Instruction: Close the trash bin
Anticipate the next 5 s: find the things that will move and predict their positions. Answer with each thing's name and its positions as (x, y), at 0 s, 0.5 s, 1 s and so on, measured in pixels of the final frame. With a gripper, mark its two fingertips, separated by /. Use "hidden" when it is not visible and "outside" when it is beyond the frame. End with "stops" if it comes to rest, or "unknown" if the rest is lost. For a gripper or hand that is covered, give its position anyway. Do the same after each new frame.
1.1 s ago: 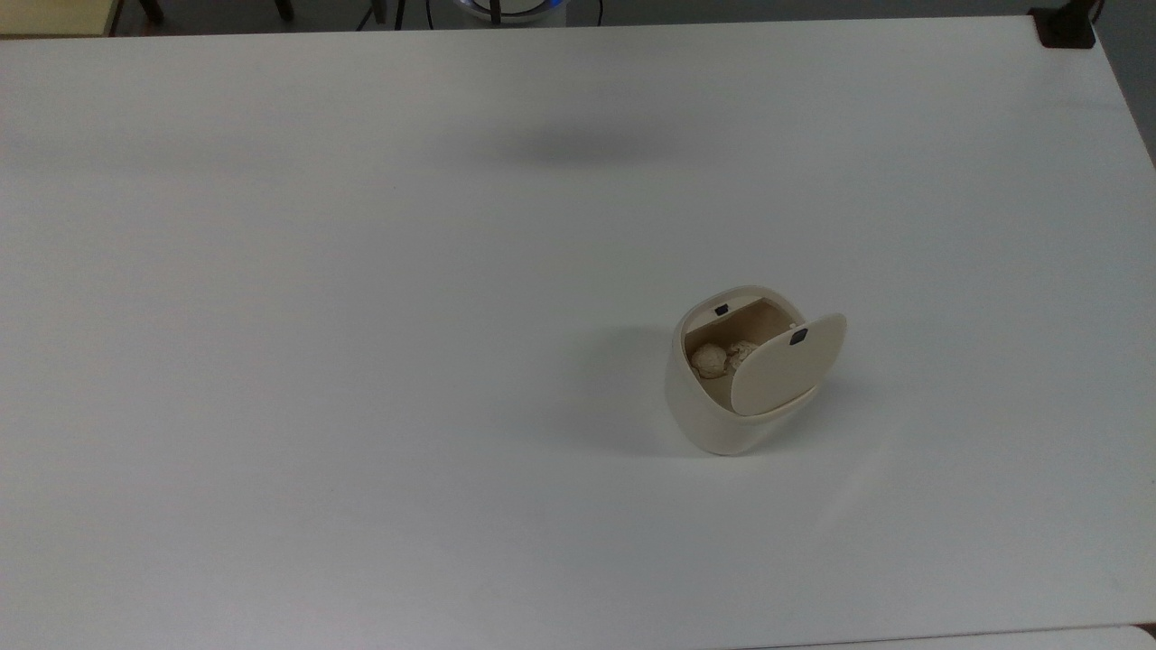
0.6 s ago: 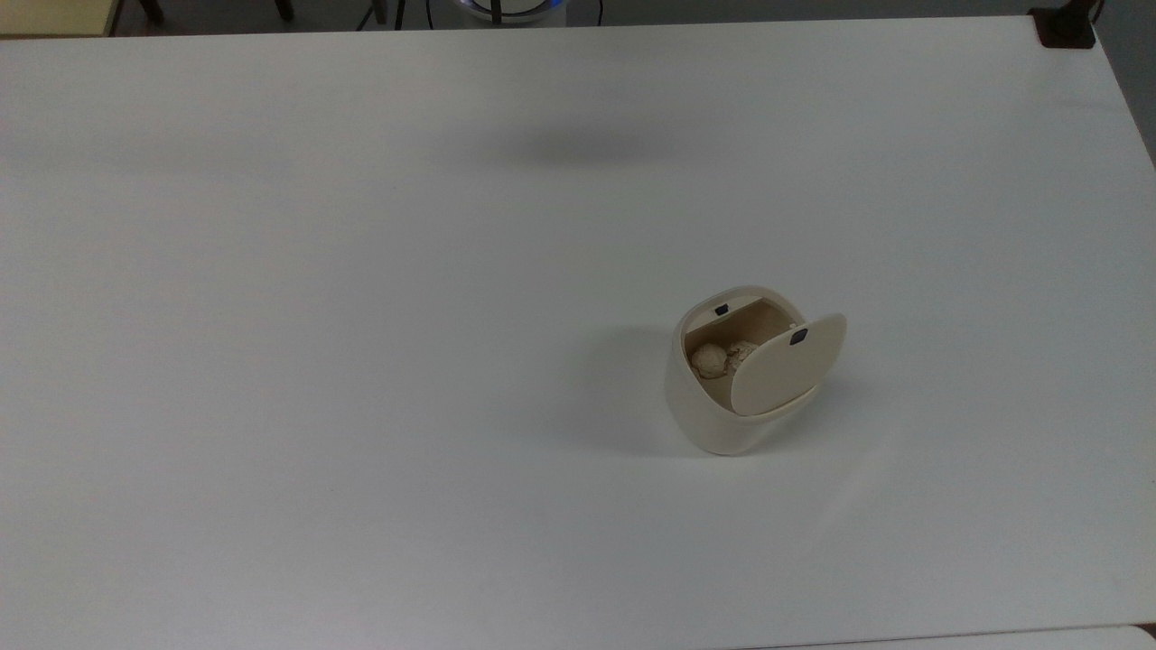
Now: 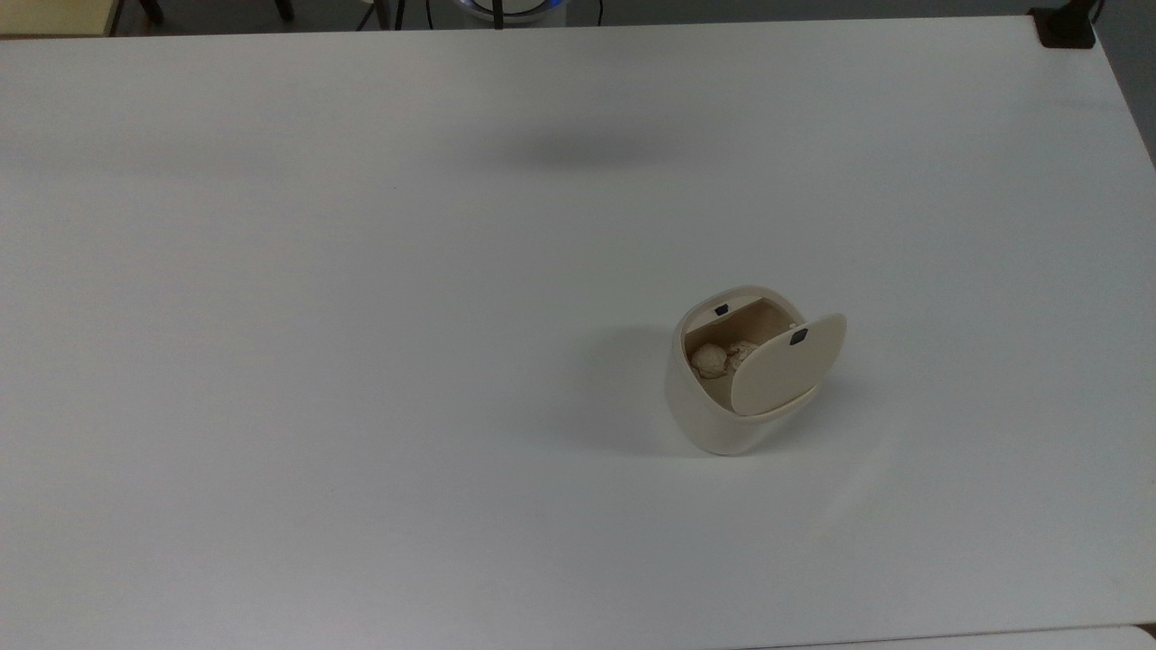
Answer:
beige trash bin lid: (788, 365) (788, 365) (788, 365) (788, 365) (788, 365) (788, 365) (787, 365) (782, 362) (776, 356) (761, 350) (752, 348)
gripper: (392, 27)/(495, 28) (486, 123)/(546, 127) (666, 220)/(668, 220) (750, 303)/(751, 304) (787, 340)/(788, 340) (800, 341)/(801, 341) (797, 348)/(798, 348) (788, 340)/(789, 340) (765, 345)/(766, 345) (740, 324)/(741, 325) (729, 323)/(730, 323)

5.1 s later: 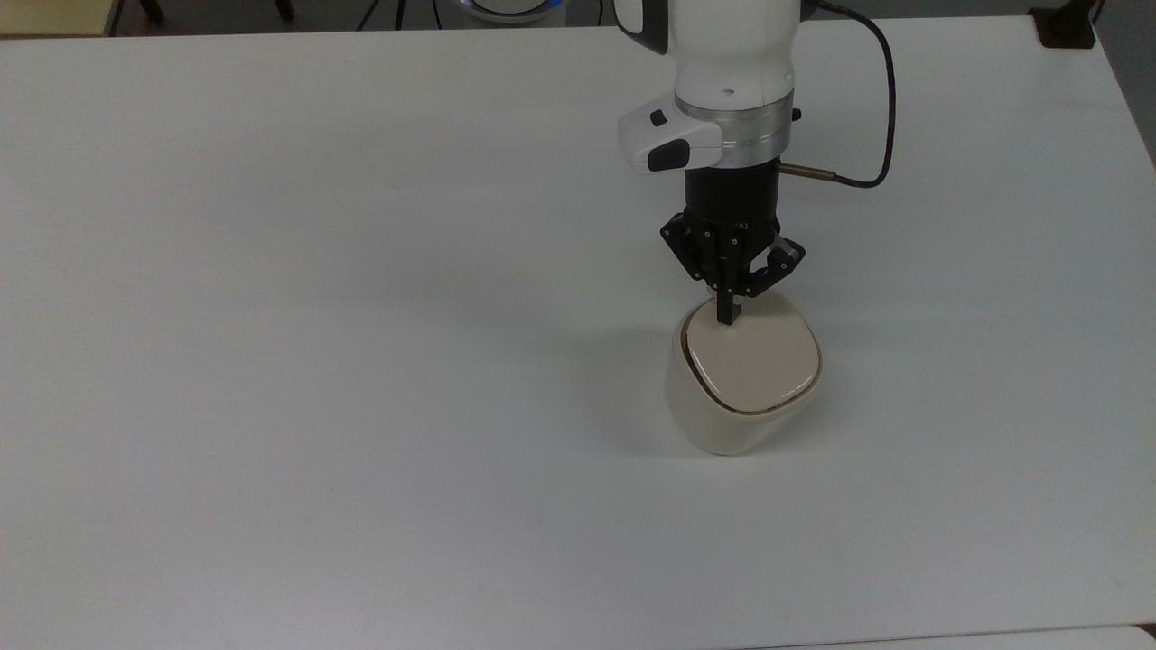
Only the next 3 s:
gripper: (728, 322)/(729, 323) (728, 321)/(729, 322) (727, 322)/(728, 322) (656, 244)/(680, 252) (532, 101)/(623, 132) outside/(502, 3) (355, 6)/(458, 5)

